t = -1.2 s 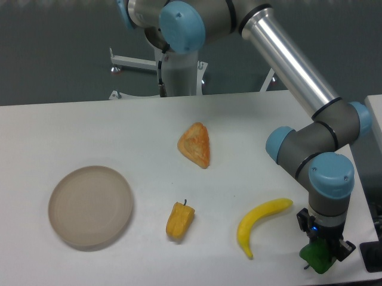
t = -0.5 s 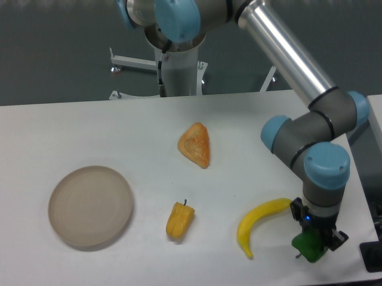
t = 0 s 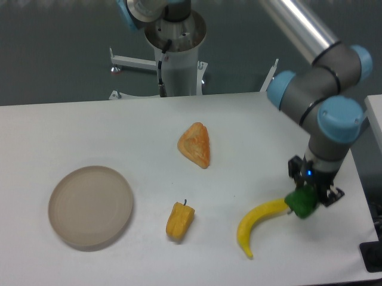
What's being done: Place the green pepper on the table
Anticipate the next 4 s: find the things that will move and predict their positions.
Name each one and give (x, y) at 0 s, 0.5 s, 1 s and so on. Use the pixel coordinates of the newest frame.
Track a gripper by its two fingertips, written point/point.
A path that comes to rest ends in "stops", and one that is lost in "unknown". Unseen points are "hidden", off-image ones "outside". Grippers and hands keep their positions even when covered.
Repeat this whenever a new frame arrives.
green pepper: (301, 202) (283, 168) (266, 156) (256, 151) stops
gripper: (313, 203)/(302, 194) (294, 167)/(285, 158) (269, 153)/(262, 145) (263, 152)/(256, 144) (262, 153)/(255, 144) (262, 153)/(255, 144) (268, 157)/(254, 139) (283, 160)/(263, 138) (299, 173)/(277, 150)

